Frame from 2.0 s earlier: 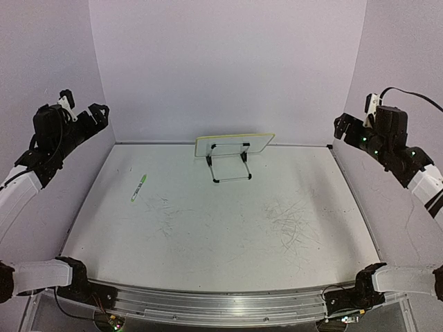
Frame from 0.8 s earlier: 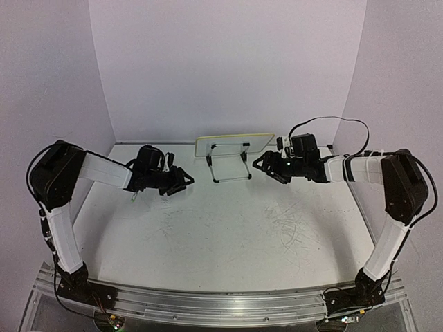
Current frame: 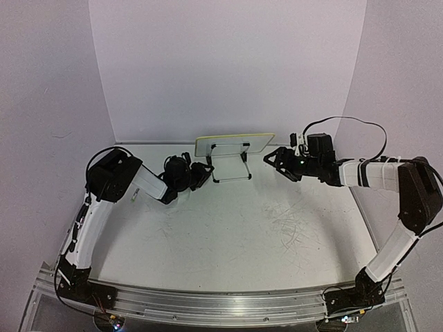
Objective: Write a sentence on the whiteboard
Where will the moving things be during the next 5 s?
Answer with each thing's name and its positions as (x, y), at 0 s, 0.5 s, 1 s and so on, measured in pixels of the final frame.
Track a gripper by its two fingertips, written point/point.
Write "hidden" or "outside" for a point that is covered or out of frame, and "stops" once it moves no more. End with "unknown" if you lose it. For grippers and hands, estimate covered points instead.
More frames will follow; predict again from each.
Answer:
yellow-framed whiteboard on stand: (233, 147) (233, 147) (233, 147) (234, 147) (235, 150) (238, 164) (239, 171) (239, 171) (239, 171) (240, 171) (242, 179)
left gripper: (214, 169)/(211, 166) (218, 171)/(215, 167) (211, 172)/(208, 169) (220, 171)/(215, 166) (218, 177)/(213, 174) (219, 195)/(215, 192) (205, 205)/(202, 202) (177, 204)/(177, 201) (188, 152)/(188, 149) (216, 168)/(216, 165) (220, 194)/(218, 184)
right gripper: (264, 160)/(264, 158) (267, 164)/(267, 161) (267, 165)/(267, 162) (267, 166)/(267, 164) (269, 168)/(269, 165) (273, 166)/(273, 163) (275, 167)/(275, 163) (269, 174)/(269, 171) (249, 196)/(249, 192) (251, 192)/(251, 189) (271, 171)/(270, 168)

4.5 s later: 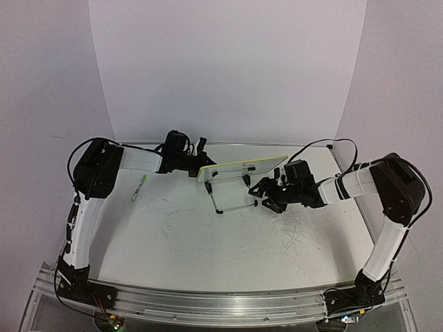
yellow-framed whiteboard on stand: (239, 171) (242, 179) (244, 187) (251, 197) (251, 198) (264, 203) (256, 203) (241, 199) (241, 200) (241, 200) (241, 196)
left gripper: (216, 167)/(216, 164) (220, 193)/(218, 183) (224, 219)/(220, 201) (233, 224)/(233, 219) (226, 205)/(226, 201) (217, 194)/(217, 190) (224, 207)/(223, 201) (196, 190)/(196, 187) (196, 194)/(197, 191) (204, 209)/(204, 205) (209, 216)/(209, 212)
right gripper: (249, 194)/(249, 190) (269, 173)/(269, 169) (289, 151)/(289, 149) (265, 164)/(265, 161) (260, 182)/(262, 179) (269, 190)/(271, 186) (259, 187)/(260, 183) (242, 184)/(242, 180) (248, 167)/(249, 163) (280, 201)/(280, 197) (277, 190)/(277, 186)

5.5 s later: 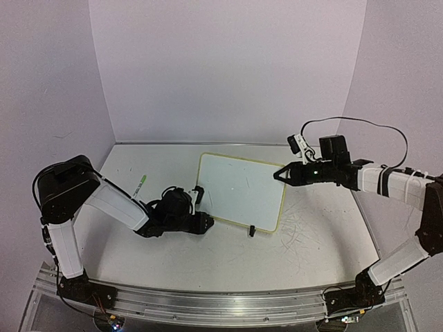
yellow-framed whiteboard on stand: (241, 192) (251, 194) (251, 194) (251, 194) (252, 192) stops
white marker pen: (138, 188) (138, 188) hidden hidden hidden hidden (138, 188) (138, 188) (138, 188) (140, 188) (152, 170)
green marker cap: (143, 178) (143, 178) hidden hidden hidden hidden hidden hidden hidden hidden (154, 157)
left gripper: (213, 223)/(213, 219) (220, 216)/(220, 212) (202, 184)/(202, 180) (202, 188)/(202, 184) (200, 188)/(200, 184) (197, 187)/(197, 183) (173, 169)/(174, 166) (159, 174)/(149, 172) (148, 184)/(128, 183) (143, 186)/(138, 185) (154, 166)/(154, 163)
right gripper: (274, 178)/(274, 174) (290, 179)/(290, 175) (274, 212)/(273, 207) (265, 230)/(265, 225) (270, 227)/(268, 222) (273, 219)/(271, 214) (272, 199)/(271, 196) (275, 186)/(275, 183) (278, 176)/(278, 173) (277, 173)/(277, 171) (255, 168)/(255, 165)

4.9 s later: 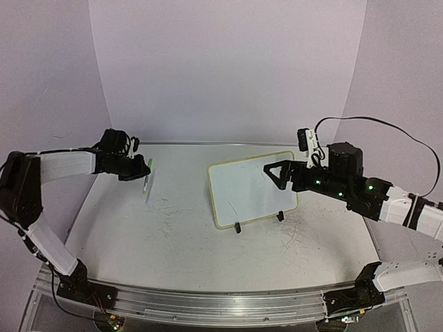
white marker pen: (147, 176) (180, 142) (192, 142) (202, 152) (221, 171) (229, 192) (230, 193) (229, 182) (230, 163) (231, 155) (231, 154)
green marker cap: (150, 164) (178, 122) (189, 122) (198, 132) (210, 154) (215, 180) (216, 180) (213, 171) (212, 155) (214, 150) (214, 148)
left gripper: (150, 172)/(150, 169) (180, 136)/(180, 133) (191, 135)/(190, 132) (199, 140)/(198, 137) (204, 157)/(204, 153) (213, 173)/(213, 169) (214, 175)/(214, 172) (212, 168)/(212, 165) (210, 153)/(210, 150) (210, 148)/(210, 145) (210, 147)/(210, 143)
right gripper: (264, 169)/(264, 167) (204, 159)/(205, 155) (195, 159)/(196, 156) (199, 168)/(200, 164) (220, 185)/(221, 181) (232, 204)/(232, 201) (230, 205)/(231, 201) (221, 196)/(222, 193) (228, 167)/(229, 163) (224, 154)/(225, 150) (226, 151)/(227, 148)

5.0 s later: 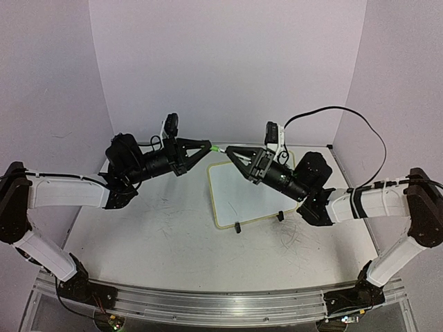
white marker pen: (231, 154) (236, 155) (273, 157) (301, 145) (297, 151) (293, 156) (300, 161) (308, 165) (278, 178) (261, 178) (261, 173)
green marker cap: (214, 148) (208, 148) (169, 150) (176, 199) (178, 211) (180, 222) stops
left gripper: (210, 147)/(210, 143) (205, 147)/(205, 143) (167, 150)/(166, 147) (175, 199)/(175, 196) (176, 209)/(176, 206) (177, 220)/(178, 216) (182, 195)/(182, 192) (179, 185)/(180, 182) (198, 191)/(198, 187) (208, 197)/(207, 193) (211, 197)/(210, 193)
right gripper: (226, 151)/(227, 148) (231, 154)/(232, 150) (273, 157)/(274, 155) (298, 145)/(300, 143) (295, 151)/(296, 148) (291, 156)/(293, 154) (298, 161)/(299, 159) (305, 165)/(307, 162) (275, 178)/(276, 175) (258, 179)/(259, 176) (257, 173)/(258, 170)

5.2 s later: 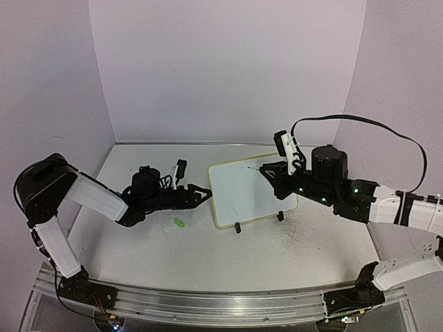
white marker pen: (264, 171) (263, 169) (252, 176) (247, 177) (247, 177) (246, 176) (241, 175) (240, 173) (235, 176) (232, 178) (232, 178)
right gripper: (260, 170)/(260, 167) (259, 169)/(260, 166) (248, 176)/(249, 174) (244, 176)/(245, 174) (243, 176)/(244, 174) (242, 176)/(243, 173) (238, 175)/(238, 172) (236, 173)/(237, 170) (231, 176)/(232, 173) stops

